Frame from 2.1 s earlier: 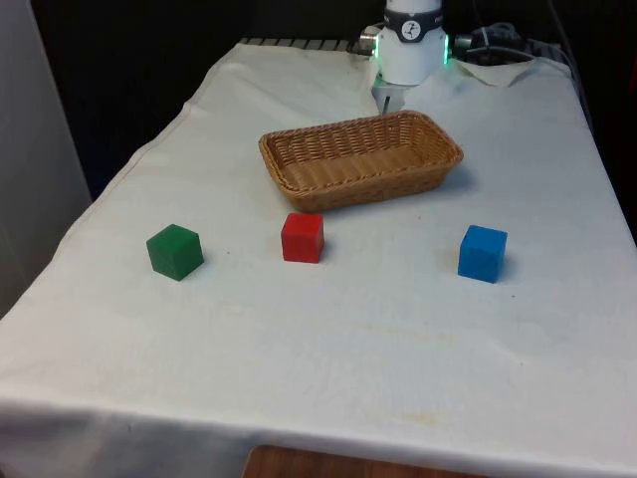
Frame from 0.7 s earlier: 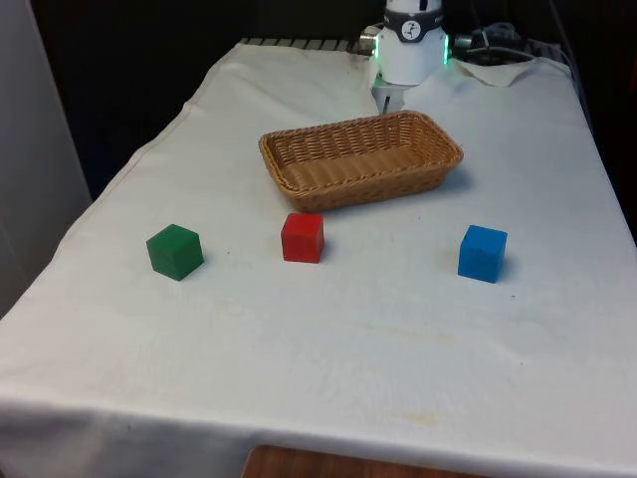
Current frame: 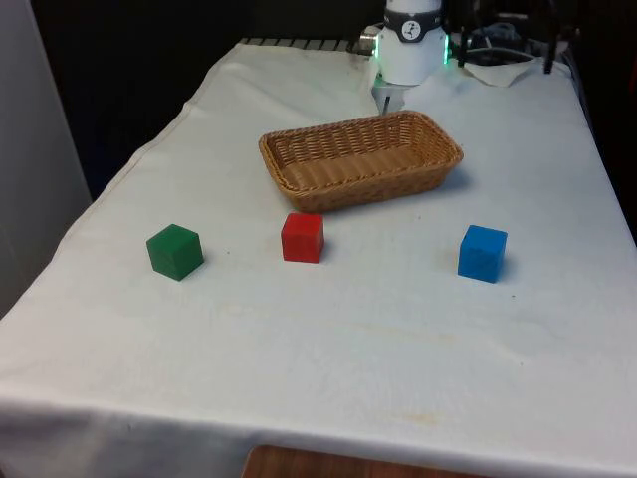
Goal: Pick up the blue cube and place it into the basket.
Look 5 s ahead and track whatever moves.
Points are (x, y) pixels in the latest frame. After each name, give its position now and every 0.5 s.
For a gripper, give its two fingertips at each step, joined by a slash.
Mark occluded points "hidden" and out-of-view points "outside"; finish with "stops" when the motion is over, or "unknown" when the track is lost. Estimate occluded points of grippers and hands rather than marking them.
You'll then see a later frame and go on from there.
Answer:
blue cube: (483, 254) (483, 254) (483, 254) (483, 254) (483, 254) (483, 254) (483, 254) (482, 254) (482, 254) (481, 240) (481, 204)
black two-finger gripper: (461, 66)/(547, 73) (476, 90)/(562, 98) (478, 138)/(562, 146) (470, 181)/(552, 189) (455, 208)/(534, 217) (444, 222)/(521, 234) (444, 236)/(519, 249) (449, 252)/(515, 264) (458, 265)/(503, 273) (457, 251)/(503, 259) (456, 215)/(503, 223)

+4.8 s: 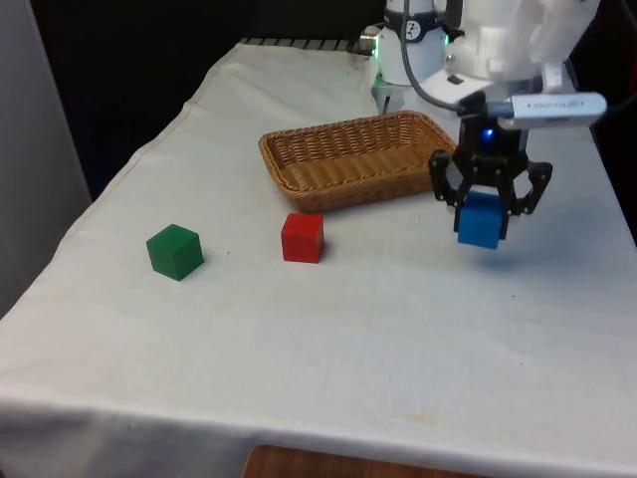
blue cube: (481, 220) (482, 180) (473, 131) (455, 123) (432, 110) (408, 103) (380, 105) (360, 111) (351, 121) (344, 133) (343, 155)
black two-finger gripper: (456, 231)/(503, 239) (456, 191)/(504, 199) (447, 143)/(495, 151) (430, 134)/(477, 141) (409, 122)/(454, 127) (386, 115)/(429, 119) (360, 117)/(400, 121) (340, 122)/(380, 126) (333, 132)/(371, 136) (326, 144)/(363, 148) (324, 165)/(363, 169)

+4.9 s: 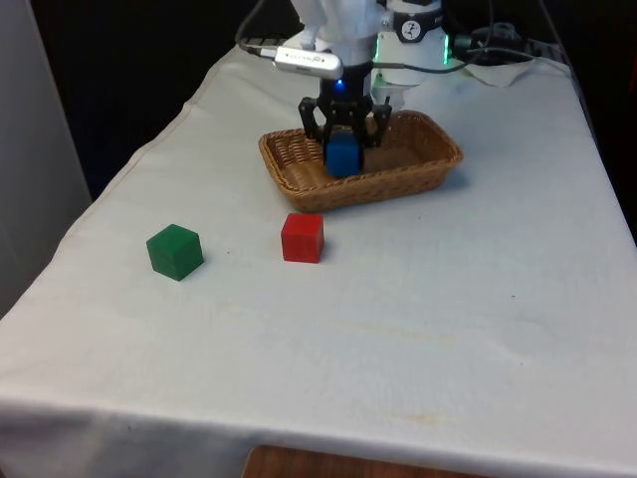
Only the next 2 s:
black two-finger gripper: (325, 164)/(362, 168) (320, 168)/(365, 173) (317, 148)/(369, 154) (314, 127)/(372, 134) (313, 115)/(374, 122)

